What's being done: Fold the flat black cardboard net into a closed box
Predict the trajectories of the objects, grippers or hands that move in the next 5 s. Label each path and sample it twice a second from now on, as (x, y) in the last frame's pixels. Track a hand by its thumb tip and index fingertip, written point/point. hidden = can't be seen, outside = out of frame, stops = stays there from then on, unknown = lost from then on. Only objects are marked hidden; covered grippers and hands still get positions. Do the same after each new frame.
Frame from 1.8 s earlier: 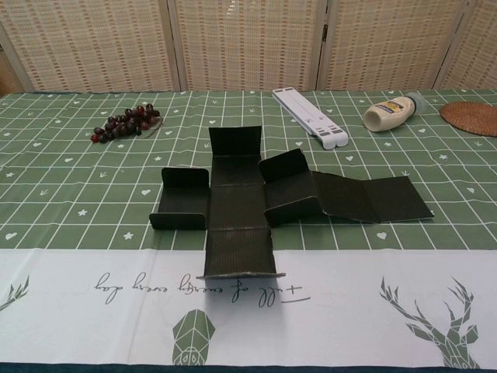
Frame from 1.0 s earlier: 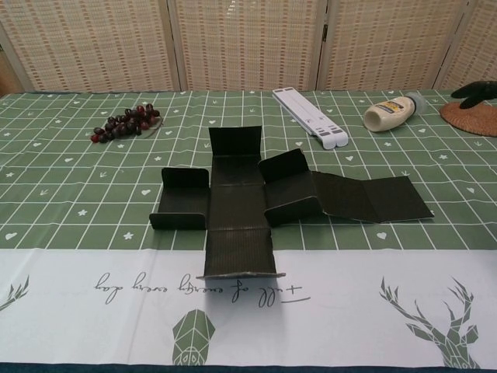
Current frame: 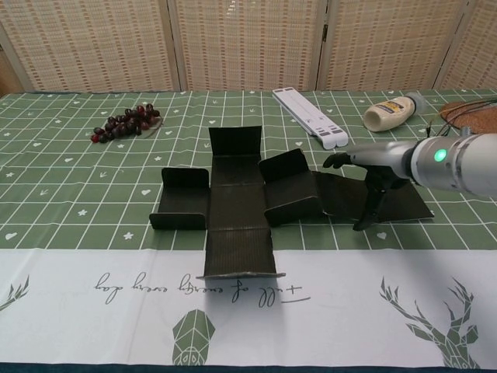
black cardboard box: (268, 202) (266, 203) (263, 205) (260, 207) (257, 207) (257, 207) (258, 204) (262, 201) (265, 204) (268, 209) (270, 213)
left robot hand: outside outside outside (49, 212)/(79, 141) (108, 219)/(150, 141) (119, 223)/(159, 148) (148, 223)/(186, 144) (174, 230)/(203, 146) (203, 234)/(226, 141) (214, 232)/(230, 139) (222, 246)/(235, 153)
right robot hand: (355, 228)/(324, 166) (334, 221)/(315, 166) (321, 217)/(306, 165) (318, 215)/(299, 160) (318, 213)/(295, 152) (319, 211)/(293, 146) (315, 207)/(290, 142) (315, 208)/(290, 145) (307, 212)/(278, 149) (309, 212)/(271, 153) (310, 213)/(268, 156)

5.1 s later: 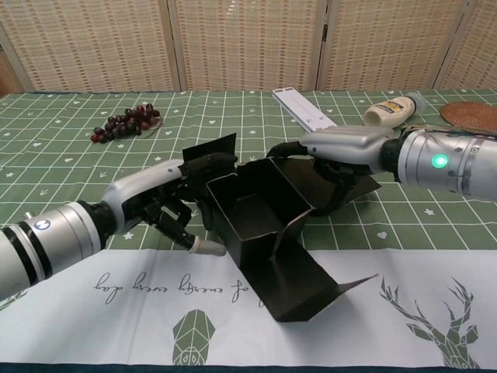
black cardboard box: (270, 214) (279, 219) (289, 228) (293, 234) (296, 238) (297, 239) (298, 238) (298, 237) (294, 233) (276, 223) (259, 215)
left robot hand: (224, 251)/(236, 159) (239, 247)/(246, 162) (249, 248)/(255, 165) (252, 253)/(258, 170) (254, 262)/(262, 181) (259, 269)/(263, 189) (261, 270)/(263, 196) (261, 271)/(261, 199) (253, 264)/(254, 193) (228, 244)/(235, 182) (211, 230)/(218, 176)
right robot hand: (310, 214)/(267, 157) (321, 215)/(271, 162) (334, 217)/(275, 168) (339, 214)/(272, 172) (341, 208)/(266, 176) (339, 203)/(260, 176) (336, 200)/(256, 176) (331, 195)/(247, 163) (324, 189)/(239, 145) (318, 186)/(248, 130) (324, 189)/(258, 109)

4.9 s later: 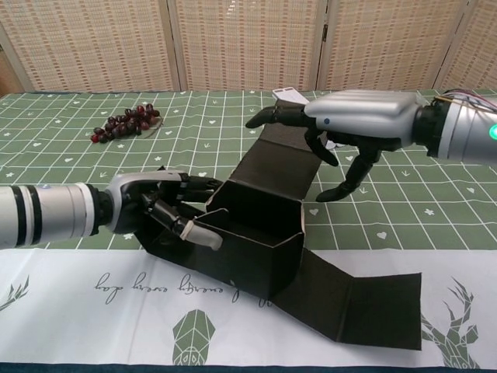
black cardboard box: (267, 225) (238, 186) (208, 132) (191, 95) (191, 95) (194, 114) (199, 131) (200, 138) (203, 152) (207, 178) (208, 197)
left robot hand: (219, 245)/(226, 186) (189, 188)/(194, 149) (163, 123)/(173, 107) (147, 78)/(159, 78) (146, 79)/(158, 80) (150, 108)/(162, 98) (159, 137)/(168, 112) (162, 149)/(170, 119) (169, 165)/(178, 127) (178, 191)/(192, 143) (181, 220)/(194, 161)
right robot hand: (317, 199)/(247, 126) (344, 162)/(287, 64) (366, 151)/(326, 40) (350, 142)/(324, 19) (294, 134)/(273, 5) (278, 129)/(246, 0) (288, 136)/(243, 3) (289, 137)/(246, 8) (274, 146)/(230, 25) (259, 181)/(207, 83) (247, 209)/(187, 135)

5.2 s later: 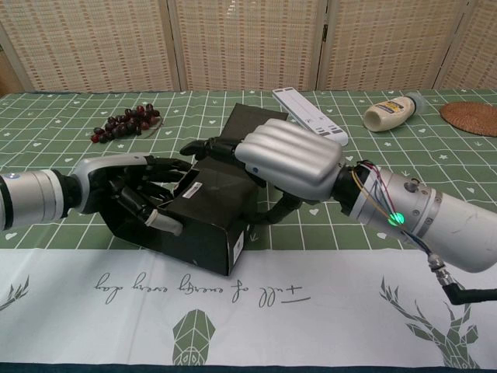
black cardboard box: (207, 201) (208, 203) (210, 204) (211, 207) (212, 207) (213, 209) (215, 210) stops
left robot hand: (180, 231)/(193, 167) (182, 235)/(197, 167) (183, 240)/(196, 168) (184, 242)/(197, 170) (186, 243)/(199, 170) (188, 244)/(201, 170) (191, 245)/(203, 173) (193, 244)/(204, 174) stops
right robot hand: (243, 218)/(181, 152) (243, 222)/(181, 181) (243, 222)/(180, 195) (249, 222)/(199, 193) (254, 221)/(217, 201) (253, 226)/(225, 214) (252, 231)/(227, 223) (252, 238)/(229, 228) (252, 242)/(237, 232) (254, 240)/(239, 229) (264, 232)/(224, 209)

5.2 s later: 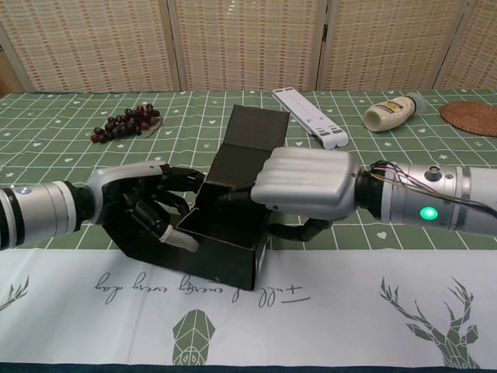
black cardboard box: (218, 214) (224, 209) (224, 210) (219, 209) (213, 206) (213, 207) (213, 207) (208, 207) (213, 178) (229, 130) (242, 97)
left robot hand: (196, 247)/(207, 177) (194, 245)/(212, 173) (171, 217)/(194, 144) (145, 201)/(172, 129) (120, 190)/(149, 117) (112, 189)/(141, 117) (110, 189)/(141, 115) (100, 181)/(129, 107) (77, 154)/(92, 77) (58, 124)/(54, 38) (90, 115)/(71, 5)
right robot hand: (269, 228)/(217, 200) (281, 208)/(216, 170) (330, 196)/(271, 150) (311, 188)/(263, 144) (273, 180)/(236, 141) (297, 210)/(269, 150) (283, 245)/(266, 169) (249, 254)/(249, 178) (241, 221)/(253, 156) (254, 166)/(273, 121) (268, 132)/(292, 109)

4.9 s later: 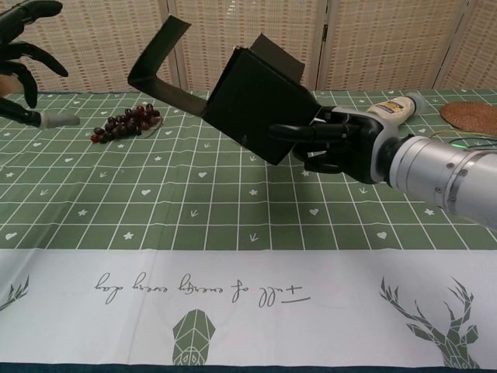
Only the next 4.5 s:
black cardboard box: (245, 96) (234, 100) (225, 108) (214, 112) (208, 115) (203, 122) (194, 131) (192, 155) (196, 185) (200, 198)
left robot hand: (78, 120)/(61, 7) (126, 96)/(107, 6) (139, 87)/(134, 31) (151, 97)/(149, 41) (151, 108)/(166, 49) (150, 123)/(171, 72) (144, 142)/(165, 98) (144, 176)/(164, 137) (153, 214)/(170, 178) (163, 244)/(179, 189)
right robot hand: (269, 131)/(294, 109) (259, 137)/(284, 112) (244, 149)/(270, 113) (229, 157)/(256, 113) (223, 160)/(249, 114) (217, 164)/(242, 116) (210, 170)/(230, 119) (210, 192)/(222, 138) (215, 221)/(220, 163) (220, 240)/(224, 177)

